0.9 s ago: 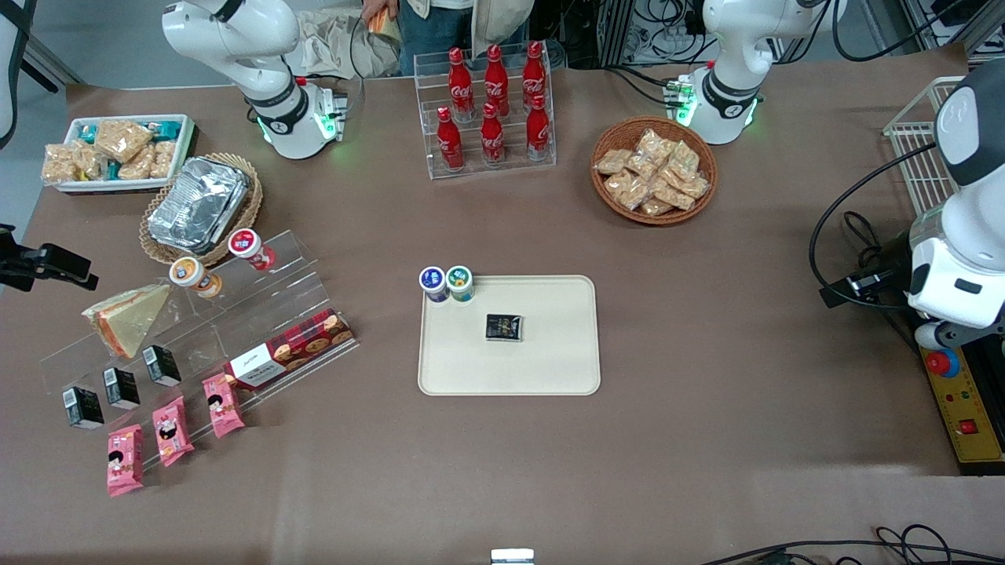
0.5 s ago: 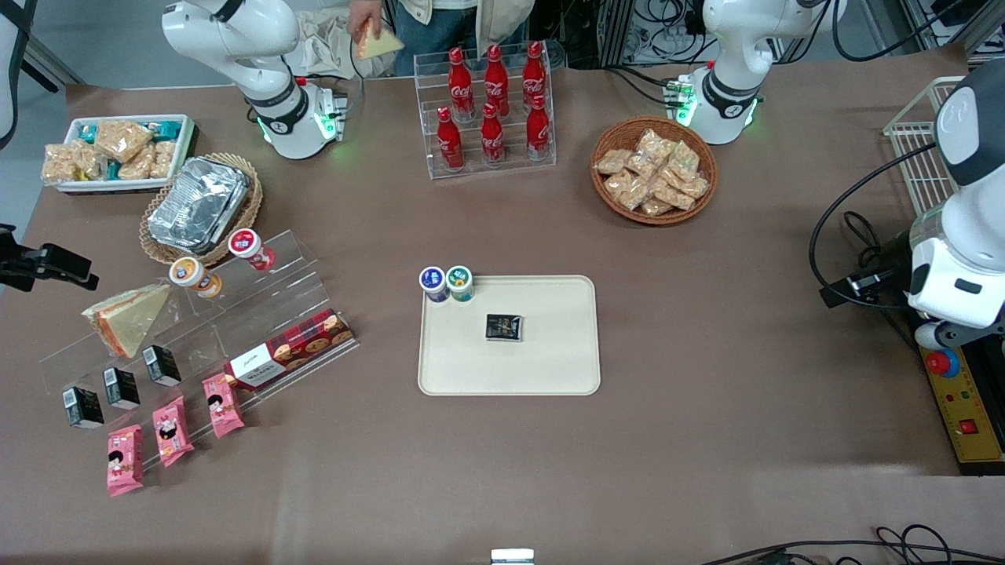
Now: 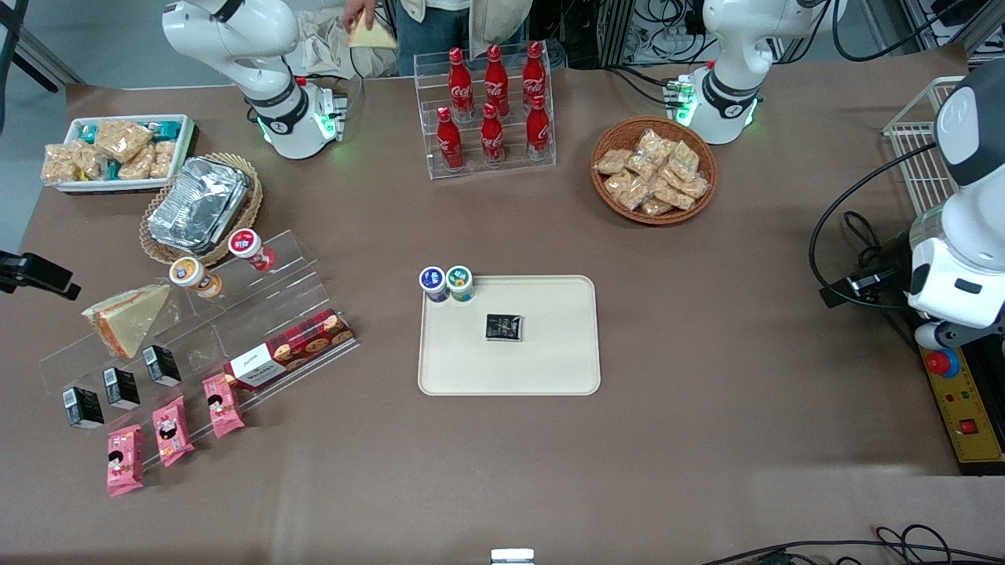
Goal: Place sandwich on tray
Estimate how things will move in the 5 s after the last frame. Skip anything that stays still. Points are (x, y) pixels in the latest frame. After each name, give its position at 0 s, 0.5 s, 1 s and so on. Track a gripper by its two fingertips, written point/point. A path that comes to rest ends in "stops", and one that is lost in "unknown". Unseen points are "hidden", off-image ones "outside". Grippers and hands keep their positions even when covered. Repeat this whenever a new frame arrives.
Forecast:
wrapped triangular sandwich: (129, 319) (129, 319) (129, 319) (126, 320) (109, 324) (92, 329) (136, 349) (271, 349) (401, 360) (474, 370) (487, 370)
pale triangular sandwich: (371, 33) (360, 18) (339, 6) hidden hidden hidden hidden hidden hidden hidden hidden
gripper: (18, 288)/(74, 294) (21, 287)/(68, 301) (72, 296)/(110, 315) (103, 302)/(138, 320) (120, 317)/(141, 327) (87, 329)/(103, 333) (111, 346)/(125, 345) (269, 337)/(280, 333) (406, 355)/(414, 348) (474, 366)/(479, 358) (491, 370)/(494, 362)

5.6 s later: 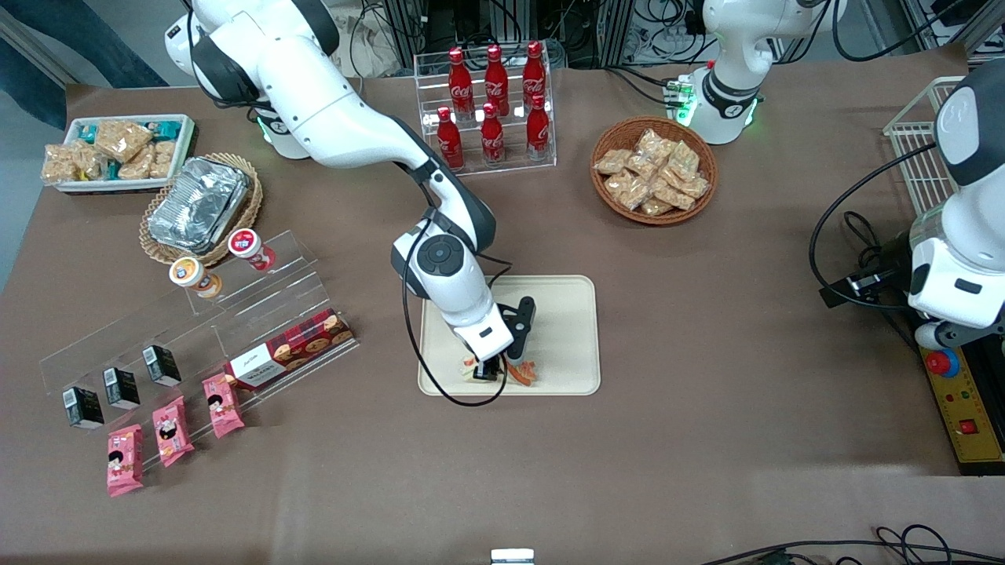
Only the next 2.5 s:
gripper: (501, 373)/(503, 365) (509, 375)/(512, 362) (502, 394)/(514, 354) (394, 381)/(421, 334) (230, 361)/(278, 319) (104, 293)/(166, 267)

